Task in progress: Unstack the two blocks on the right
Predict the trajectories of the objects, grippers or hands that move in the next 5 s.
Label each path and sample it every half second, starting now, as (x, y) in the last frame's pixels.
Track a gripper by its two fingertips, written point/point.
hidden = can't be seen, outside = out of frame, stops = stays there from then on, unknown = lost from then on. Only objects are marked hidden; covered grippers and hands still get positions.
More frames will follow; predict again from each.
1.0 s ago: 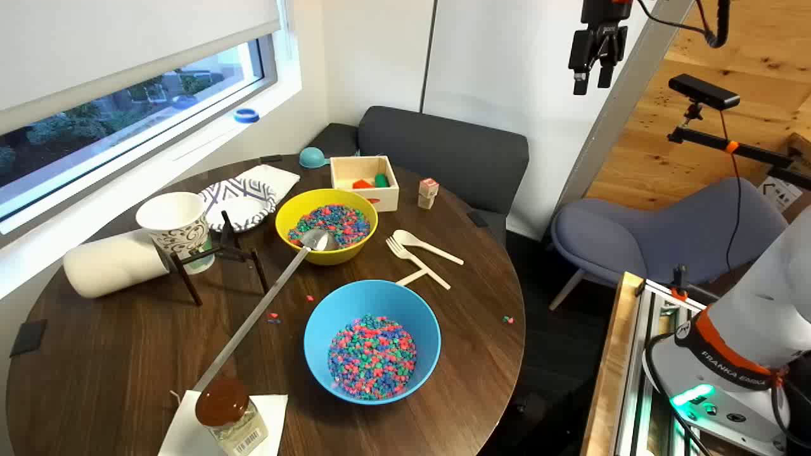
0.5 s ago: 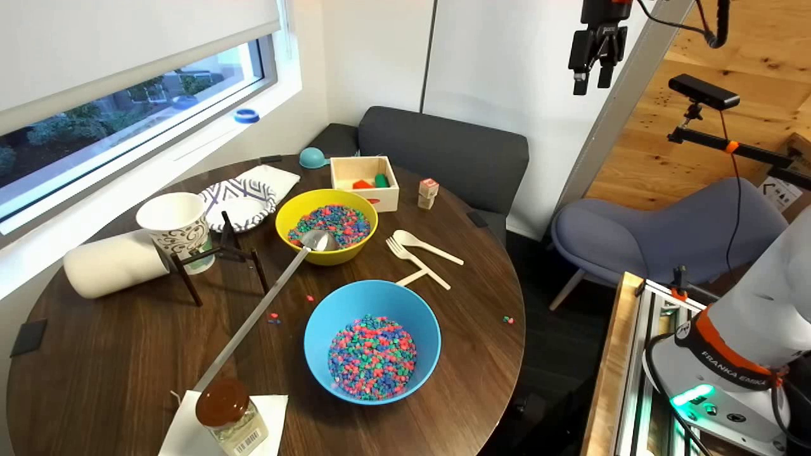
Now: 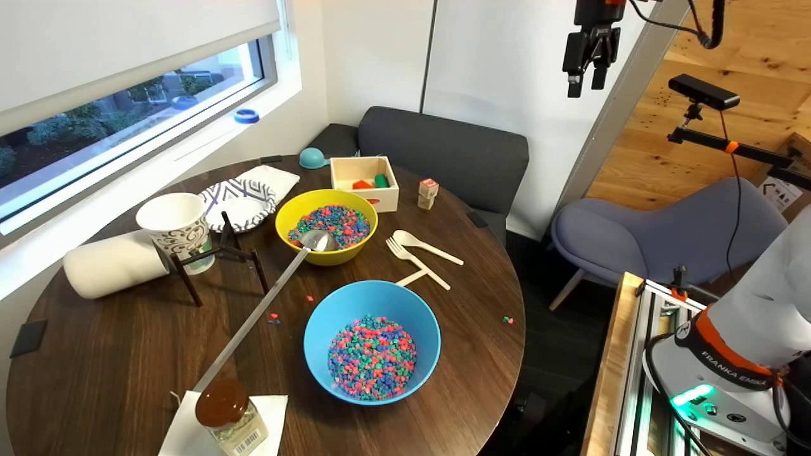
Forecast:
gripper: (598, 88)/(576, 96) (539, 115)/(518, 129) (492, 145)/(468, 159) (460, 166)/(437, 181) (459, 166)/(436, 181) (447, 164)/(424, 178) (434, 163)/(409, 175) (430, 172)/(406, 183) (437, 176)/(414, 187) (431, 184)/(422, 189) (427, 181)/(418, 186)

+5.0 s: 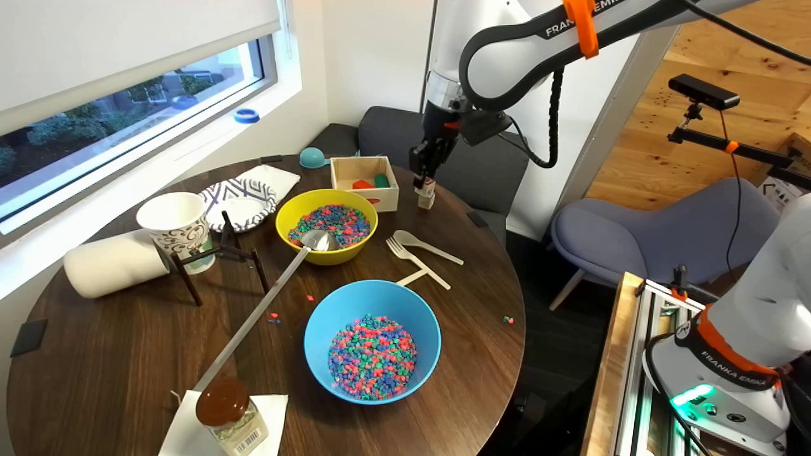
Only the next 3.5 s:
wooden block with red markings: (424, 187) (415, 205) (407, 208) (398, 216) stops
gripper: (427, 181)/(418, 186) (417, 200)/(409, 206) (410, 201)/(399, 206) (404, 209)/(391, 214) (412, 197)/(380, 208) (428, 150)/(401, 165) (445, 122)/(422, 134) (489, 118)/(470, 128)

